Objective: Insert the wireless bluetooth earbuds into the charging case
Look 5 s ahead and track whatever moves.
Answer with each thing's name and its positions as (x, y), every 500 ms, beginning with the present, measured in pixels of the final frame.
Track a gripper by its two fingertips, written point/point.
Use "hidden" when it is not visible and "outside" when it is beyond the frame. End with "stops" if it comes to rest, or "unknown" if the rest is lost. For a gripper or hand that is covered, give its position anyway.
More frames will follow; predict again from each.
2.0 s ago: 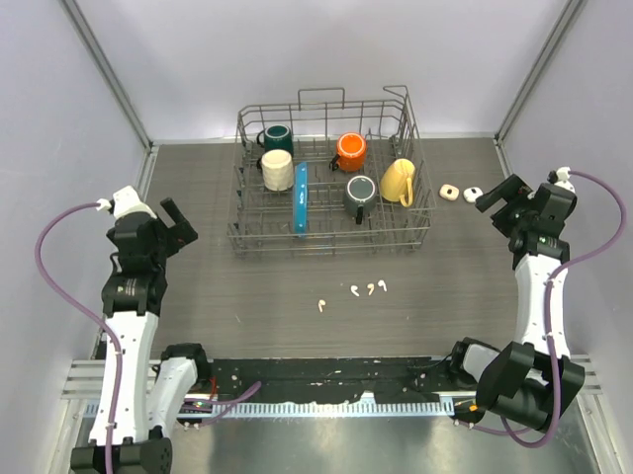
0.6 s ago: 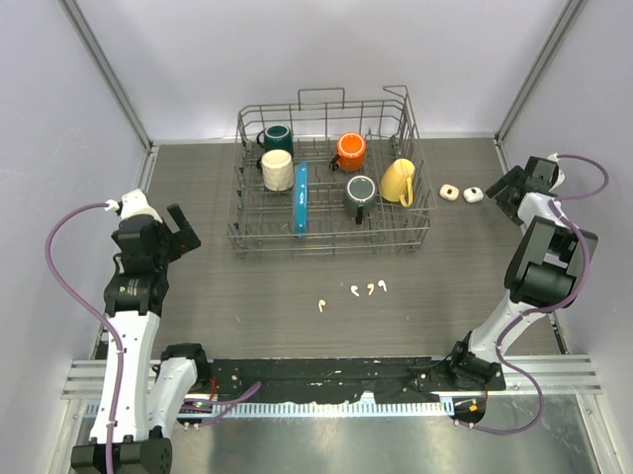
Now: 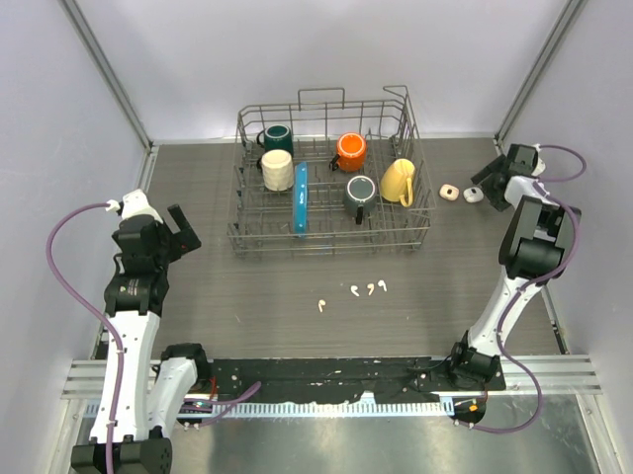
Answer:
white charging case: (473, 195) (473, 195) (473, 195) (473, 195) (473, 196) (475, 200) (475, 201) (477, 203) (477, 202) (482, 184) (462, 161)
robot's left gripper: (155, 246)/(190, 230) (154, 247)/(189, 230) (153, 247)/(188, 231) (152, 248)/(188, 231) (152, 248)/(188, 231) (152, 248)/(187, 231) (152, 248)/(187, 231) (152, 248)/(187, 231) (151, 248)/(186, 231) (152, 247)/(187, 231) (173, 236)/(206, 224)
robot's right gripper: (475, 184)/(491, 202) (472, 183)/(487, 201) (468, 185)/(484, 201) (468, 186)/(483, 201) (470, 190)/(483, 200) (467, 195)/(487, 205) (467, 195)/(485, 208) (468, 197)/(485, 208) (469, 207)/(482, 216) (484, 178)/(500, 190) (448, 155)/(466, 159)

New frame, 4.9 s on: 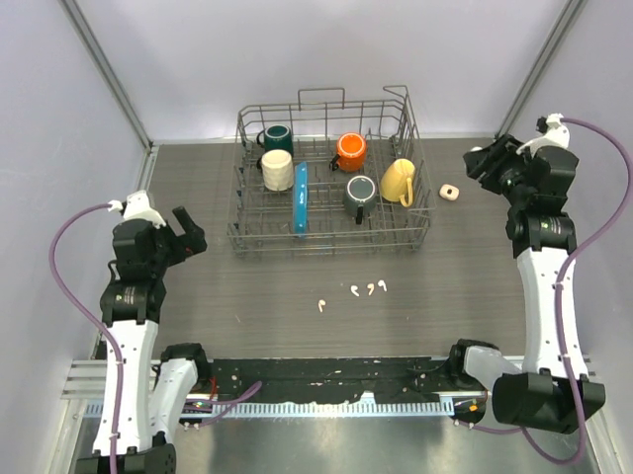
white charging case: (478, 155) (392, 190) (338, 247) (334, 261) (330, 270) (331, 269) (331, 264) (331, 260) (320, 239) (308, 217) (308, 222)
robot's left gripper: (167, 243)/(201, 230) (206, 217)/(234, 217) (233, 229)/(253, 232) (278, 252)/(299, 258) (306, 253)/(326, 260) (321, 261)/(337, 269) (330, 264)/(339, 269) (334, 267)/(337, 268) (325, 247)/(329, 249) (307, 222)/(312, 226) (302, 230)/(307, 237)
robot's right gripper: (466, 156)/(483, 163) (382, 196)/(398, 187) (330, 262)/(341, 243) (330, 273)/(339, 252) (325, 280)/(331, 258) (324, 278)/(331, 256) (324, 278)/(331, 256) (326, 273)/(334, 252) (332, 257)/(358, 229) (342, 205)/(373, 207) (342, 211)/(355, 228)

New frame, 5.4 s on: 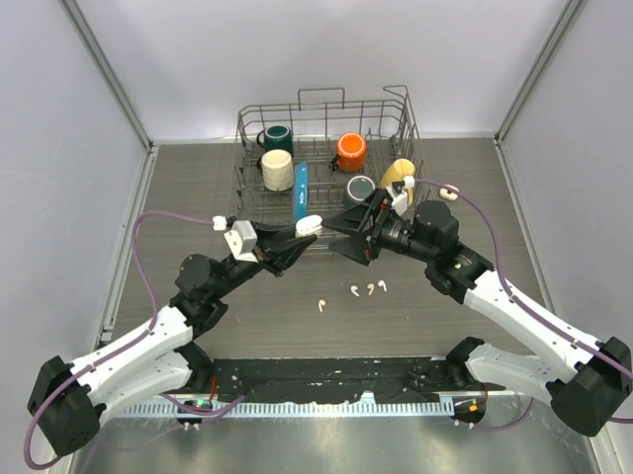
white charging case: (309, 226) (314, 229) (318, 232) (320, 235) (321, 239) (322, 240) (323, 241) (324, 241) (324, 240) (324, 240) (316, 242)
robot's left gripper: (311, 227)/(315, 234) (319, 233)/(323, 240) (320, 233)/(324, 240) (322, 234)/(325, 241) (323, 236)/(326, 243) (324, 238)/(328, 246) (322, 234)/(329, 246) (322, 232)/(331, 248) (327, 236)/(332, 245) (329, 237)/(333, 245) (322, 234)/(327, 242)

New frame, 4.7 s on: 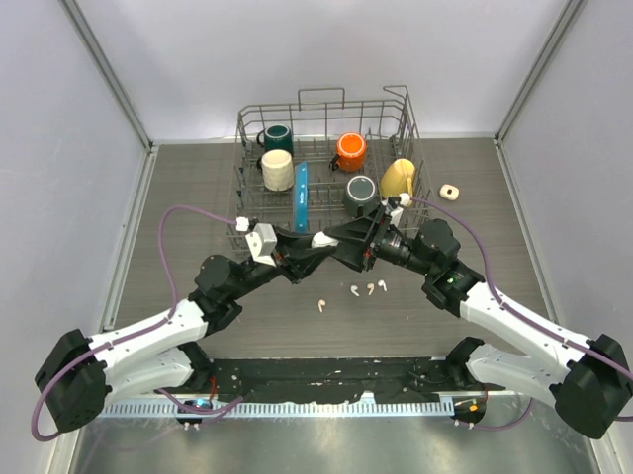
white charging case: (324, 240) (310, 244) (309, 250) (314, 251) (318, 253) (319, 256) (319, 256) (315, 254) (307, 257) (300, 261) (301, 261)
robot's left gripper: (329, 236)/(333, 244) (314, 242)/(318, 249) (313, 246)/(318, 255) (323, 248)/(326, 257) (326, 253)/(329, 263) (326, 258)/(328, 267) (327, 260)/(329, 270) (320, 256)/(323, 266) (304, 259)/(307, 269) stops
robot's right gripper: (325, 233)/(323, 248) (330, 228)/(338, 240) (323, 248)/(340, 247) (318, 254)/(336, 253) (317, 250)/(335, 250) (318, 244)/(335, 246) (320, 239)/(337, 243) (339, 226)/(358, 232) (378, 269)/(393, 272) (386, 278)/(401, 278) (381, 279)/(396, 277)

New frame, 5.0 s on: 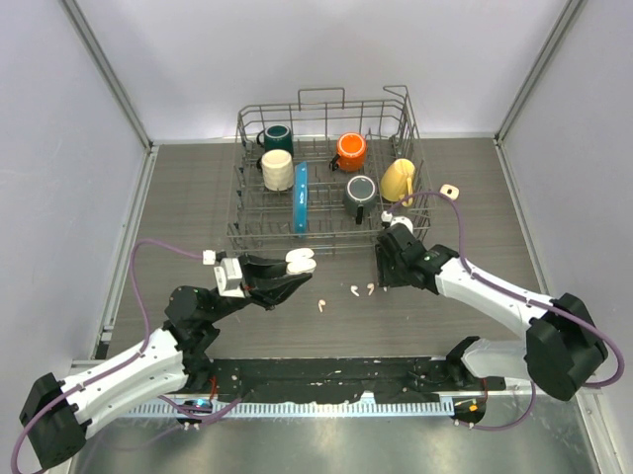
robot's right gripper: (381, 279)/(396, 277) (376, 276)/(390, 274) (376, 275)/(388, 273) (379, 278)/(391, 277) (380, 280)/(391, 279) (380, 283)/(391, 282) (379, 284)/(390, 284) (382, 286)/(387, 286) (382, 295)/(387, 295) (379, 284)/(394, 285) (382, 280)/(395, 281)

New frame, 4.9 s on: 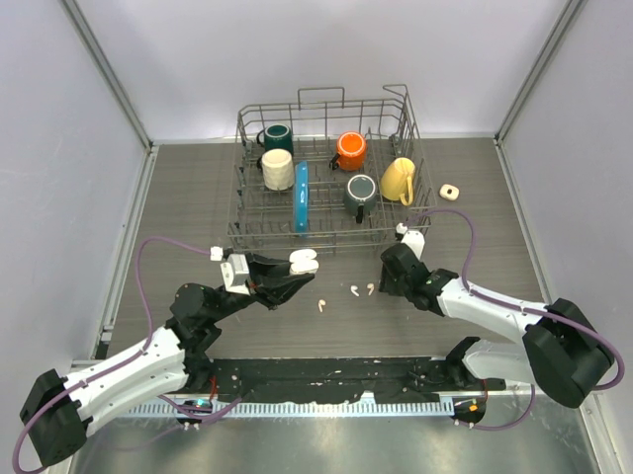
robot's right gripper: (383, 281)/(396, 282) (380, 278)/(392, 279) (381, 278)/(392, 280) (382, 279)/(389, 280) (382, 294)/(389, 295) stops

